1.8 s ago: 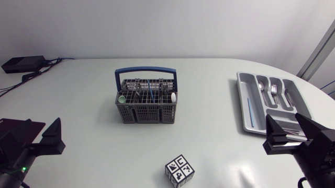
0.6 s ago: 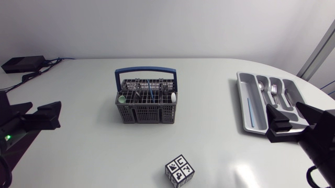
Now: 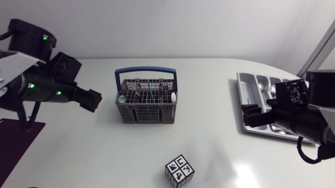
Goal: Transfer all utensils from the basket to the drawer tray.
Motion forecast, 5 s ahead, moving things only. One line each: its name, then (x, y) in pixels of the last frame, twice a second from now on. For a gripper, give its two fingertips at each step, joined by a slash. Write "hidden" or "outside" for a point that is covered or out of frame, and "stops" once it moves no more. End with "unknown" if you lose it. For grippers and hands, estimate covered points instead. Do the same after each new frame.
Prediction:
light green plastic spoon: (125, 104) hidden hidden hidden (115, 83) (142, 103) (165, 123) (169, 123) (170, 122) (169, 123) (177, 125)
robot's left gripper: (80, 88)/(103, 99) (111, 92)/(125, 103) (119, 95)/(124, 99) (121, 96)/(122, 96) (110, 76)/(110, 76) (139, 96)/(139, 97) (159, 116)/(159, 116) (160, 114)/(160, 114) (161, 113)/(161, 113) (160, 113)/(162, 114) (144, 76)/(156, 74)
robot's right gripper: (239, 108)/(266, 103) (222, 119)/(242, 109) (221, 120)/(241, 109) (222, 118)/(242, 107) (225, 117)/(246, 105) (211, 128)/(230, 109) (176, 134)/(191, 111) (166, 129)/(175, 115) (166, 127)/(169, 123) (167, 125)/(168, 123) (173, 136)/(174, 134)

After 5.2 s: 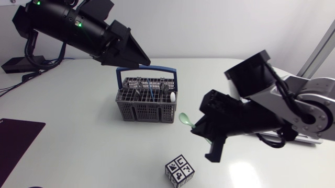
light green plastic spoon: (195, 128) (255, 127) (290, 129) (289, 132) (288, 131) stops
white plastic spoon: (173, 102) (173, 102) (173, 102) (173, 102) (173, 102) (173, 102) (172, 102) (171, 91) (166, 76) (175, 99) (184, 122)
robot's left gripper: (138, 67)/(151, 63) (145, 76)/(158, 78) (156, 88)/(169, 92) (166, 96)/(179, 100) (164, 97)/(176, 102) (172, 95)/(178, 97) (175, 97)/(175, 98) (174, 86)/(174, 86) (167, 67)/(167, 67) (180, 110)/(180, 111) (186, 129)/(186, 130)
robot's right gripper: (194, 133)/(194, 131) (252, 133)/(252, 131) (286, 133)/(286, 132) (293, 136)/(291, 130) (288, 132)/(288, 114) (271, 134)/(272, 114) (261, 138)/(263, 117) (254, 136)/(256, 114) (236, 128)/(240, 105) (203, 145)/(205, 117) (183, 151)/(183, 129)

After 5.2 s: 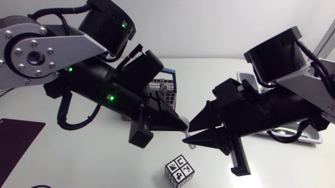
white plastic spoon: (187, 132) (187, 135) (217, 125) (259, 119) (293, 119) (292, 131) stops
robot's left gripper: (186, 129)/(186, 130) (182, 122)/(185, 128) (155, 73)/(166, 82) (126, 76)/(139, 83) (122, 84)/(136, 90) (119, 84)/(133, 88) (123, 89)/(138, 90) (128, 91)/(145, 90) (128, 93)/(146, 91) (126, 92)/(146, 90) (130, 94)/(149, 87)
robot's right gripper: (182, 143)/(182, 134) (183, 141)/(183, 141) (212, 130)/(212, 130) (267, 117)/(267, 117) (291, 125)/(291, 125) (294, 139)/(303, 123) (282, 130)/(297, 111) (263, 128)/(277, 108) (259, 128)/(273, 108) (258, 131)/(272, 111) (257, 134)/(270, 114)

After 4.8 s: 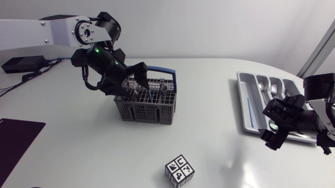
metal teaspoon: (138, 99) (138, 99) (138, 99) (138, 99) (139, 99) (137, 88) (134, 77) (164, 103) (180, 139) (183, 148) (185, 146)
robot's left gripper: (130, 95)/(151, 88) (129, 96)/(146, 89) (131, 97)/(143, 92) (136, 93)/(140, 91) (140, 93)/(140, 93) (136, 80)/(136, 80) (131, 66)/(131, 66) (162, 101)/(162, 101) (179, 142)/(179, 142) (181, 151)/(181, 151) (176, 138)/(181, 147)
robot's right gripper: (258, 132)/(271, 112) (257, 135)/(270, 115) (256, 136)/(269, 116) (255, 138)/(268, 118) (255, 139)/(267, 119) (257, 140)/(270, 119) (255, 140)/(269, 118) (232, 136)/(242, 109) (196, 163)/(198, 129) (181, 160)/(181, 146) (181, 157)/(181, 156)

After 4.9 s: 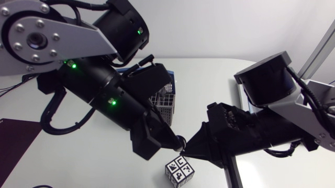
metal teaspoon: (183, 147) (194, 142) (259, 121) (296, 117) (295, 128) (294, 130) (294, 130) hidden hidden hidden hidden
blue chopstick: hidden hidden (149, 98) (149, 98) (149, 98) (149, 98) hidden hidden (151, 97) (148, 96) (143, 83)
robot's left gripper: (178, 147)/(179, 149) (164, 102)/(181, 114) (142, 93)/(162, 97) (136, 92)/(156, 96) (133, 92)/(154, 96) (130, 93)/(151, 97) (133, 92)/(154, 97) (137, 88)/(157, 93) (140, 84)/(161, 89) (135, 83)/(157, 87) (127, 62)/(154, 68)
robot's right gripper: (180, 156)/(180, 154) (194, 148)/(194, 148) (260, 117)/(260, 117) (296, 119)/(296, 119) (297, 135)/(300, 130) (299, 140)/(311, 122) (277, 132)/(291, 112) (253, 133)/(266, 112) (249, 136)/(262, 115) (248, 137)/(260, 116) (245, 139)/(258, 116)

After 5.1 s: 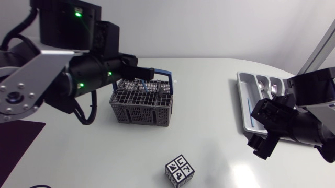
blue chopstick: (141, 78) (151, 90) (169, 110) (180, 113) (203, 105) (227, 96) (245, 99) (256, 103) (254, 108) (252, 112) (252, 112)
robot's left gripper: (124, 56)/(152, 62) (145, 66)/(145, 66) (168, 91)/(168, 91) (170, 90)/(171, 90) (166, 88)/(179, 86) (139, 71)/(160, 63) (121, 82)/(141, 82) (113, 91)/(134, 95) (110, 95)/(131, 102) (116, 94)/(136, 102) (123, 97)/(142, 104)
robot's right gripper: (243, 136)/(257, 113) (213, 123)/(227, 97) (181, 133)/(188, 114) (176, 130)/(177, 126) (178, 133)/(178, 132) (226, 108)/(226, 108) (256, 106)/(256, 106) (252, 110)/(255, 111) (244, 95)/(254, 97) (197, 91)/(213, 90) (164, 97)/(183, 93)

